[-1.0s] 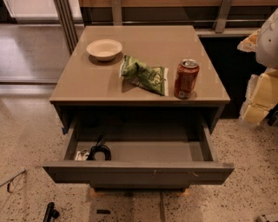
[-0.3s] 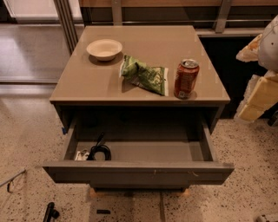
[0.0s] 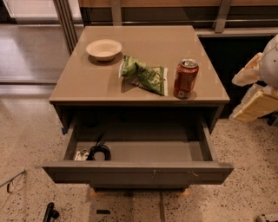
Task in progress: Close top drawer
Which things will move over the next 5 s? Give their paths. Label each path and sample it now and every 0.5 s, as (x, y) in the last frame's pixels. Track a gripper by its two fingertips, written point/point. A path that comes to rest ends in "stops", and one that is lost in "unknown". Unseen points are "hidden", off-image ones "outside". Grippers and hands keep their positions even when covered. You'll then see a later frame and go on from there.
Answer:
robot gripper with yellow fingers: (233, 81)/(231, 118) (229, 122)/(228, 135) (226, 140)/(227, 145) (225, 146)/(225, 151) (216, 159)/(217, 164) (204, 176)/(205, 181) (200, 182)/(201, 187) (192, 180)/(193, 184) (183, 175)/(184, 179) (181, 172)/(181, 176) (179, 169)/(179, 173)

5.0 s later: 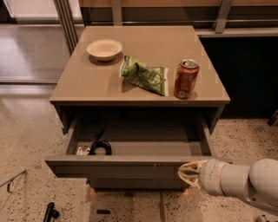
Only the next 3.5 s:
gray top drawer: (139, 141) (139, 135) (139, 128) (139, 123) (139, 119) (139, 116) stops
coiled black cable: (100, 147) (102, 139) (103, 132) (104, 127) hidden hidden hidden hidden
small white packet: (83, 152) (85, 144) (87, 136) (89, 131) hidden hidden hidden hidden
robot gripper with yellow fingers: (179, 169)/(179, 173) (175, 161)/(175, 165) (172, 153)/(172, 157) (170, 146)/(169, 150) (169, 142)/(168, 146) (168, 137)/(167, 141) (170, 143)/(170, 147) (173, 150)/(173, 154)

